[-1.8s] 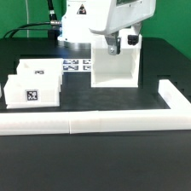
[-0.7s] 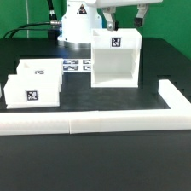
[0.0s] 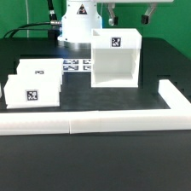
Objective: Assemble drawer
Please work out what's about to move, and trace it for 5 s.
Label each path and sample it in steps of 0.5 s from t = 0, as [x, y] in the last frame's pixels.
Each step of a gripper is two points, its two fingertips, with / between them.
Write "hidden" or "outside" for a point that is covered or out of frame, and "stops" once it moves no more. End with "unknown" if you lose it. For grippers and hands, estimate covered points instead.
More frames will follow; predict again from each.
white drawer housing: [116, 58] [116, 58] [116, 58] [116, 58] [117, 58] [117, 62] [117, 68] [128, 76] [131, 77] [127, 76] [130, 75]
robot gripper: [115, 25]/[144, 24] [115, 28]/[145, 27] [120, 34]/[152, 33] [128, 35]/[146, 34] [135, 37]/[140, 36] [136, 39]/[140, 38] [137, 43]/[143, 43] [149, 50]/[155, 49] [154, 52]/[160, 51] [154, 52]/[160, 52] [156, 52]/[161, 53]

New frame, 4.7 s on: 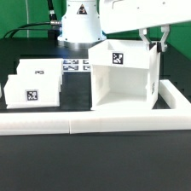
white drawer housing: [125, 76] [132, 74] [138, 73] [142, 72] [145, 72] [148, 76] [151, 80] stops
robot gripper: [153, 52]/[159, 52] [158, 52]/[163, 53] [157, 53]/[160, 54] [157, 53]/[159, 55] [157, 54]/[159, 56] [163, 57]/[165, 60] [169, 61]/[172, 63] [163, 58]/[175, 62] [150, 49]/[170, 49] [137, 40]/[166, 36] [120, 35]/[156, 28]

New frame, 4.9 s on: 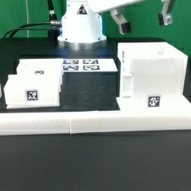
robot gripper: [127, 33]/[162, 26] [93, 41]/[131, 35] [60, 49]/[99, 44] [54, 50]/[94, 46] [41, 64]/[78, 60] [38, 76]/[74, 72] [39, 82]/[73, 79] [39, 87]/[72, 85] [41, 91]/[69, 90] [52, 91]/[57, 91] [56, 88]/[62, 88]

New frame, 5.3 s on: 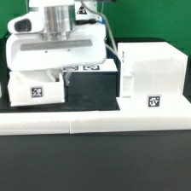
white drawer tray with knob: [36, 87] [48, 82] [56, 84] [62, 85] [70, 86] [79, 87] [84, 88] [88, 91] [87, 91] [77, 90] [68, 92]
robot gripper: [59, 87]/[64, 86] [69, 81]/[75, 80] [74, 81]/[79, 79] [75, 82]/[79, 80] [75, 83]/[77, 81] [75, 84]/[76, 81] [76, 86]/[77, 83] [80, 89]/[80, 86] [79, 89]/[79, 86] [70, 88]/[71, 85] [63, 90]/[64, 87]

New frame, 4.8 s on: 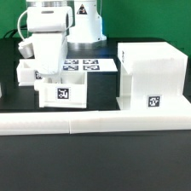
white drawer tray with knob: [63, 89] [76, 96] [84, 97] [92, 99] [99, 100] [103, 99] [107, 99] stops
robot gripper: [57, 88]/[59, 85] [71, 94]/[72, 91] [78, 96]/[79, 93] [85, 98]/[85, 94] [90, 98]/[90, 95] [92, 98]/[92, 95] [95, 98]/[95, 95] stops

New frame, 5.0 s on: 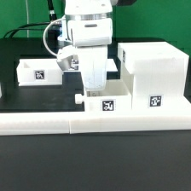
white drawer tray with knob: [107, 98] [107, 99] [107, 99] [107, 99] [107, 100] [108, 99] [109, 99] [113, 100] [116, 100] stops
robot gripper: [94, 98]/[94, 95] [95, 98]/[95, 95] [96, 99]/[96, 95] [95, 99]/[95, 96] [95, 99]/[94, 96] [96, 99]/[95, 95] [97, 99]/[96, 95] [100, 100]/[99, 93] [103, 100]/[102, 88] [100, 94]/[98, 74] [88, 81]/[88, 61]

